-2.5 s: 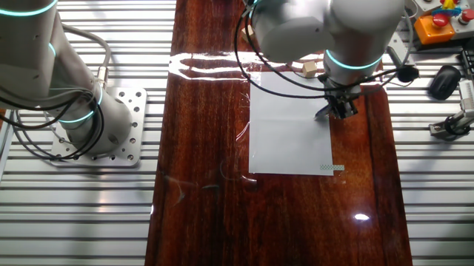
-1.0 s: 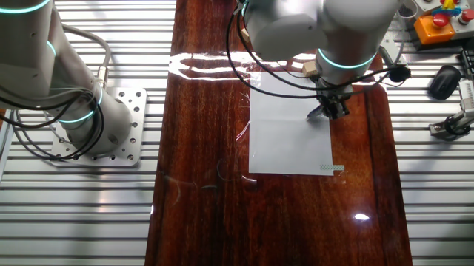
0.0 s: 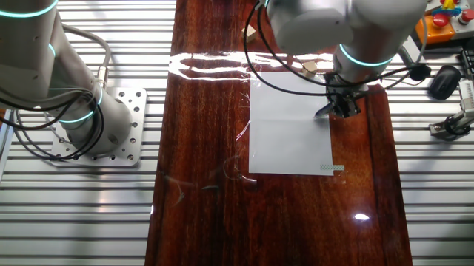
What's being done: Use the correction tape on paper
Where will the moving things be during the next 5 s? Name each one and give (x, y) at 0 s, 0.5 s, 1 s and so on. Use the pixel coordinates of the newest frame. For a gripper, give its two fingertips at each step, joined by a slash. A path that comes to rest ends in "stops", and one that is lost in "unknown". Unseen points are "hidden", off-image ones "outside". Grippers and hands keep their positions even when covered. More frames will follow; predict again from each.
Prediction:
blue correction tape pen: (331, 106) (324, 109) (323, 109) (325, 108) (328, 107) (329, 105) (325, 104) (321, 101) (321, 97) (317, 96) (311, 98)
gripper: (331, 107)/(334, 111) (325, 109)/(328, 113) (324, 109)/(326, 114) (326, 108)/(328, 112) (331, 107)/(333, 111) (331, 106)/(333, 110) (329, 105)/(331, 109) (323, 101)/(325, 105) (322, 97)/(324, 102) (316, 98)/(318, 103) (310, 100)/(312, 105)

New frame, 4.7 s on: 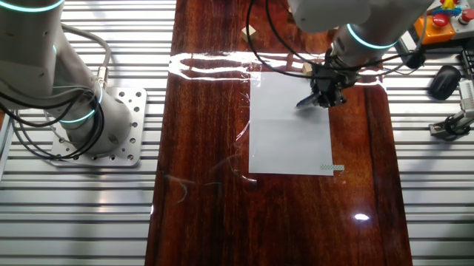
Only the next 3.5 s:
gripper: (314, 99)/(316, 103) (308, 100)/(311, 105) (307, 101)/(309, 105) (305, 96)/(312, 108) (306, 90)/(313, 102) (313, 100)/(320, 111) (316, 107)/(317, 107) (315, 117)/(315, 117)

